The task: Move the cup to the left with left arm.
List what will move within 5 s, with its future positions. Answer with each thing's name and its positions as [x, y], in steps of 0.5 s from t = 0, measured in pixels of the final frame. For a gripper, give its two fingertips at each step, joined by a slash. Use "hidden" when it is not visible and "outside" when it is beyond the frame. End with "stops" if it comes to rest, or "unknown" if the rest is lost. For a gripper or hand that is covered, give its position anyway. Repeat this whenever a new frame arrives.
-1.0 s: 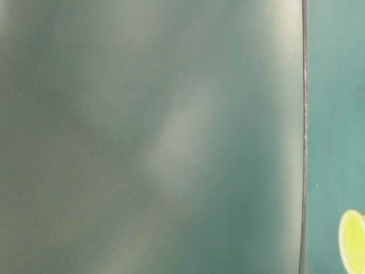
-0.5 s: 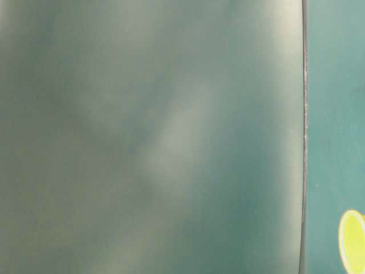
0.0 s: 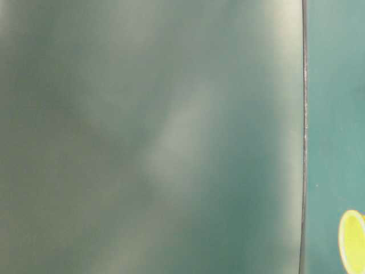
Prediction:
yellow plastic cup: [356, 242] [356, 242] [356, 242] [356, 242] [356, 242] [356, 242] [356, 242] [353, 243] [350, 245] [347, 255] hidden
black robot gripper: outside outside outside outside [357, 263]/[364, 272] [357, 250]/[364, 268] [357, 237]/[364, 264] [354, 238]/[364, 262] [350, 239]/[364, 260] [349, 251]/[364, 271] outside

